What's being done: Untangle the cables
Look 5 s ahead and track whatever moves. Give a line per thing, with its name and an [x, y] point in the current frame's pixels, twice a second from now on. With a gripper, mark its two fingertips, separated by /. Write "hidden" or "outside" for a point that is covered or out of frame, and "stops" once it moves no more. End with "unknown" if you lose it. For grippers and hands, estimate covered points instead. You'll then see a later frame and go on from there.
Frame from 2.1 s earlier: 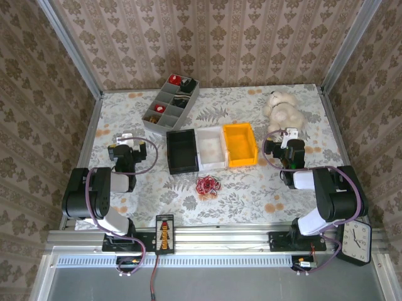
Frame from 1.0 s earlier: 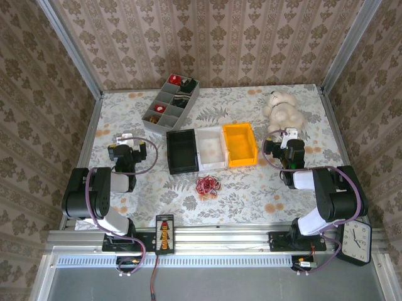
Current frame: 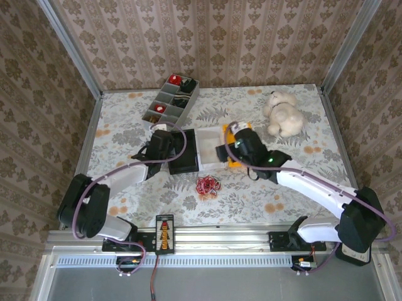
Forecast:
black plastic bin: [182, 151] [185, 148] [186, 144] [187, 139] [188, 135] stops
white plastic bin: [211, 148] [213, 144] [214, 140] [215, 136] [215, 132] stops
yellow plastic bin: [240, 145] [242, 140] [243, 136] [243, 132] stops
tangled cable bundle: [208, 186] [208, 186] [208, 186] [208, 186] [208, 186] [208, 186] [210, 175] [207, 164] stops
thin red cable: [208, 186] [208, 186] [208, 186] [208, 186] [208, 186] [208, 186] [210, 176] [207, 164] stops
thin red cable: [207, 186] [207, 186] [207, 186] [207, 186] [207, 186] [207, 186] [209, 176] [205, 165] [205, 165] [205, 165] [204, 161]
thin red cable: [207, 186] [207, 186] [207, 186] [207, 186] [207, 186] [208, 186] [210, 176] [206, 164] stops
robot's left gripper: [157, 143]/[174, 142] [170, 145]/[172, 144] [174, 131]/[176, 131] [177, 134]/[189, 136] [188, 168]/[200, 176] [194, 177]/[204, 185] [207, 176]/[207, 176] [196, 168]/[196, 168] [196, 168]/[196, 168] [196, 168]/[197, 168] [187, 165]/[195, 167]
robot's right gripper: [222, 146]/[245, 140] [212, 165]/[232, 154] [210, 175]/[219, 168] [208, 178]/[215, 173] [207, 178]/[214, 173] [210, 182]/[211, 181] [218, 172]/[218, 172] [244, 158]/[244, 158] [219, 153]/[227, 153] [212, 160]/[212, 160] [218, 157]/[218, 157]

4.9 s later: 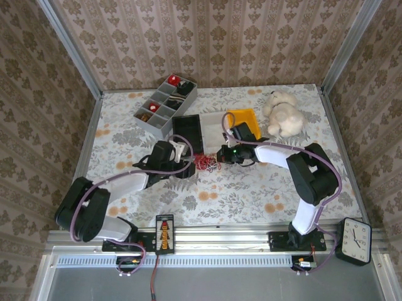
black plastic bin: [188, 135] [188, 135] [190, 131] [193, 126] stops
white plastic bin: [215, 132] [215, 132] [218, 129] [221, 125] stops
yellow plastic bin: [244, 129] [244, 129] [246, 126] [249, 122] stops
tangled cable bundle: [205, 162] [209, 161] [210, 158] [206, 157] [193, 158] [180, 157] [182, 157] [192, 159] [203, 160] stops
thin red cable: [206, 162] [209, 160] [211, 158] [215, 155] [228, 148] [261, 138] [271, 127] [267, 116] [262, 105] [253, 109] [244, 117]
thin red cable: [203, 162] [207, 160] [208, 156] [205, 152] [192, 154] [180, 155] [181, 156] [191, 156] [200, 156] stops
thin red cable: [204, 162] [208, 160] [209, 157] [205, 154] [192, 156] [180, 156] [181, 156] [191, 157] [201, 157] stops
robot's left gripper: [186, 166]/[194, 168] [199, 174]/[207, 178] [198, 161]/[208, 164] [202, 158]/[202, 158] [186, 162]/[186, 162] [174, 164]/[175, 164] [167, 164]/[167, 164] [193, 167]/[193, 167] [198, 164]/[198, 164] stops
robot's right gripper: [217, 159]/[217, 159] [216, 154]/[216, 154] [216, 160]/[216, 160] [225, 158]/[225, 159] [251, 145]/[251, 145] [290, 144]/[290, 144] [310, 134]/[310, 134] [300, 95]/[300, 95] [291, 94]/[291, 94] [280, 112]/[280, 112] [261, 110]/[261, 110]

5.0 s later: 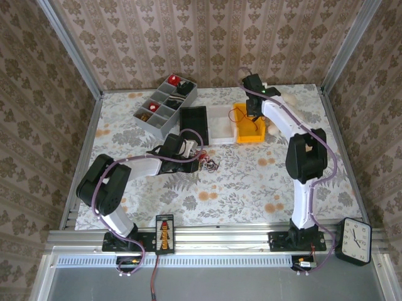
thin red cable: [244, 117] [241, 117] [239, 116] [242, 116] [249, 117] [251, 119] [249, 124] [249, 125] [249, 122] stops
robot's right gripper: [261, 110]/[261, 110] [250, 121]/[250, 121] [245, 122]/[250, 122] [244, 111]/[256, 113] [259, 113]/[260, 113] [258, 111]/[259, 111] [247, 117]/[248, 117] [248, 125]/[249, 125] [243, 113]/[255, 115] [246, 114]/[259, 117] [247, 113]/[253, 114]

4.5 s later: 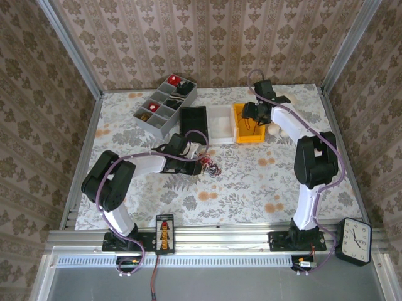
tangled cable bundle: [209, 166] [209, 167] [209, 168] [209, 169] [210, 169] [212, 169] [217, 167] [220, 164] [197, 154] [195, 154] [207, 159]
thin red cable: [205, 161] [205, 162] [205, 164] [205, 165] [209, 164] [213, 164] [220, 164] [226, 160] [237, 158] [269, 164] [265, 128]
thin red cable: [206, 162] [206, 164] [206, 165] [207, 167] [209, 166] [212, 166] [219, 165] [222, 163] [200, 155] [199, 155] [211, 159]
robot's left gripper: [200, 170]/[201, 170] [200, 170]/[201, 170] [201, 172]/[201, 172] [188, 163]/[197, 166] [192, 170]/[200, 173] [191, 172]/[199, 175] [210, 171]/[218, 178] [211, 170]/[211, 170] [183, 162]/[183, 162] [186, 162]/[186, 162] [202, 168]/[202, 168]
robot's right gripper: [247, 114]/[259, 117] [247, 113]/[253, 114] [230, 132]/[238, 132] [207, 158]/[215, 157] [204, 161]/[212, 158] [220, 160]/[220, 160] [228, 162]/[228, 162] [237, 156]/[237, 156] [280, 164]/[281, 165] [295, 150]/[295, 150] [299, 96]/[299, 96]

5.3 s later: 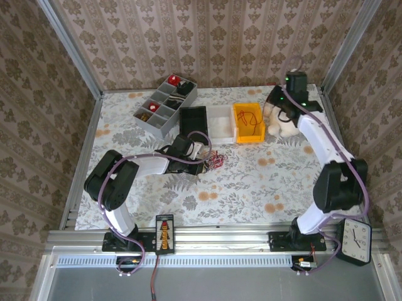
thin red cable: [259, 115] [253, 122] stops
thin red cable: [215, 161] [215, 161] [215, 161] [215, 161] [215, 161] [215, 161] [215, 161] [215, 161] [216, 161] [224, 159] [249, 157]
robot's left gripper: [202, 168]/[202, 168] [201, 169]/[201, 169] [201, 169]/[202, 169] [202, 169]/[202, 169] [202, 169]/[202, 169] [202, 169]/[202, 169] [202, 169]/[202, 169] [202, 169]/[202, 169] [203, 169]/[203, 169] [202, 169]/[202, 169] [185, 162]/[185, 162]
robot's right gripper: [274, 94]/[275, 94] [252, 115]/[252, 115] [247, 124]/[247, 124] [246, 115]/[254, 116] [249, 124]/[259, 126] [224, 150]/[232, 151] [224, 159]/[230, 160] [225, 158]/[231, 160] [223, 159]/[229, 161] [237, 158]/[237, 158] [285, 157]/[285, 157]

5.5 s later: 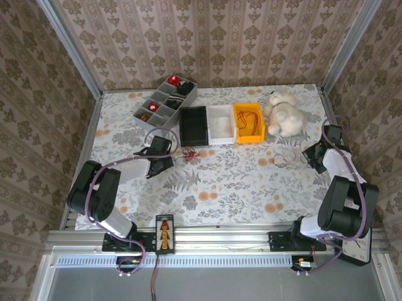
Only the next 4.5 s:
tangled cable bundle: [185, 155] [189, 155] [206, 159] [210, 159] stops
thin red cable: [287, 159] [281, 151] [278, 105] [262, 106] [251, 119] [250, 121] stops
robot's left gripper: [163, 163]/[163, 163] [171, 163]/[171, 163] [194, 165]/[194, 165] stops
robot's right gripper: [311, 160]/[312, 161] [304, 143]/[304, 143] [296, 91]/[296, 91] [270, 101]/[270, 101] [258, 114]/[258, 114] [256, 112]/[265, 116] [263, 110]/[268, 115] [262, 109]/[266, 115] [264, 109]/[264, 109] [262, 104]/[263, 104]

